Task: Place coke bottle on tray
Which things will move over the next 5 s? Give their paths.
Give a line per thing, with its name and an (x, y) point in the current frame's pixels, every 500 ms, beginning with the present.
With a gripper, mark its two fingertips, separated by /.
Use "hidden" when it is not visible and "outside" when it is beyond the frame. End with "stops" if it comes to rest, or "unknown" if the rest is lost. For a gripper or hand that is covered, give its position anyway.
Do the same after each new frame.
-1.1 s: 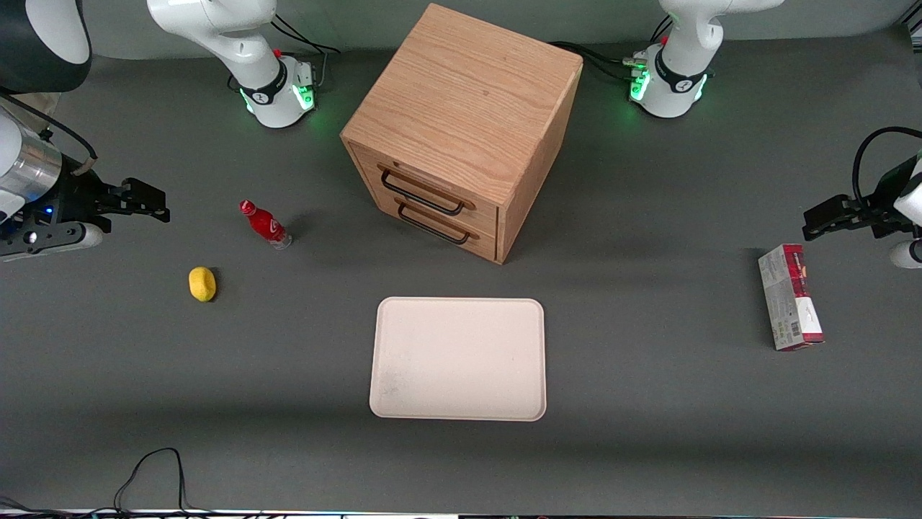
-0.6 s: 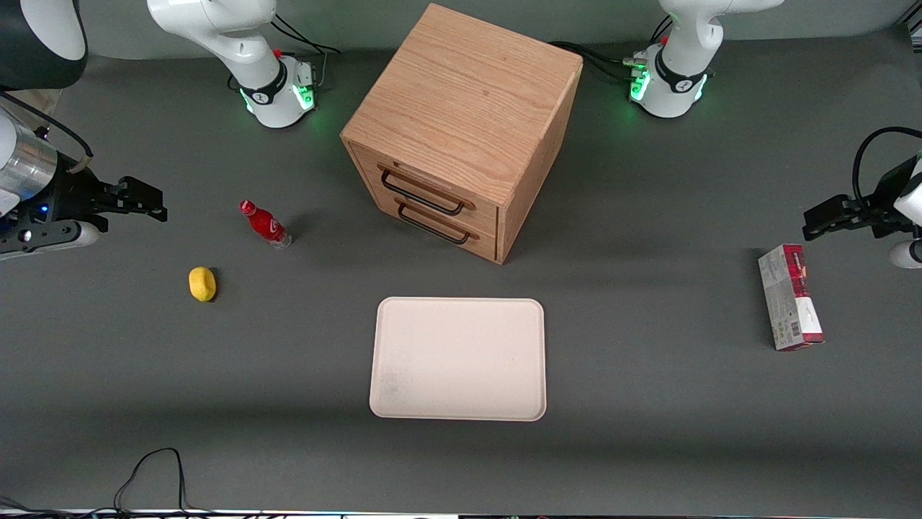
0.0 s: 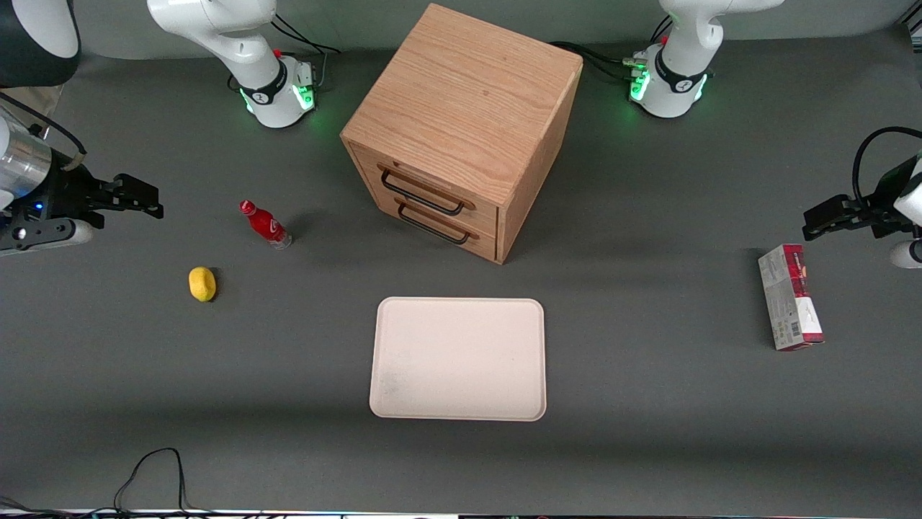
gripper: (105, 222)/(159, 213) (94, 224)/(148, 216) (84, 222)/(139, 215) (106, 216)/(157, 209) (165, 155)/(212, 144) (184, 165)/(229, 155) (217, 202)/(258, 193) (227, 213)/(266, 204) (232, 213)/(270, 205) (245, 213)/(259, 210) (243, 216)/(256, 213)

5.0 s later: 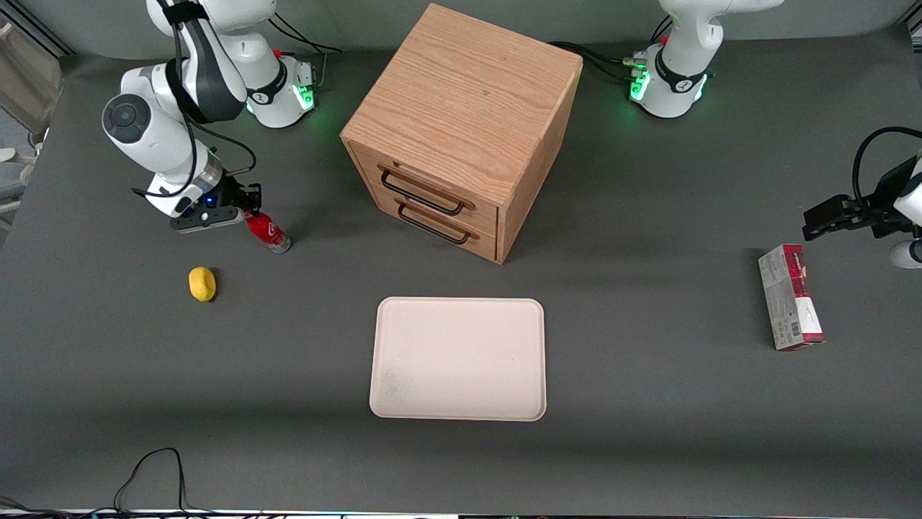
red coke bottle: (267, 231) (226, 240) (216, 259) (240, 294) (327, 348) (378, 381) (385, 385) stops
gripper: (243, 216)/(256, 213) (196, 223)/(212, 221) (166, 241)/(184, 240) (208, 282)/(225, 283) (316, 342)/(331, 345) (360, 367)/(374, 370) (365, 368)/(379, 372) (357, 368)/(384, 374) (341, 363)/(384, 373) (257, 333)/(306, 335) (191, 259)/(241, 255)

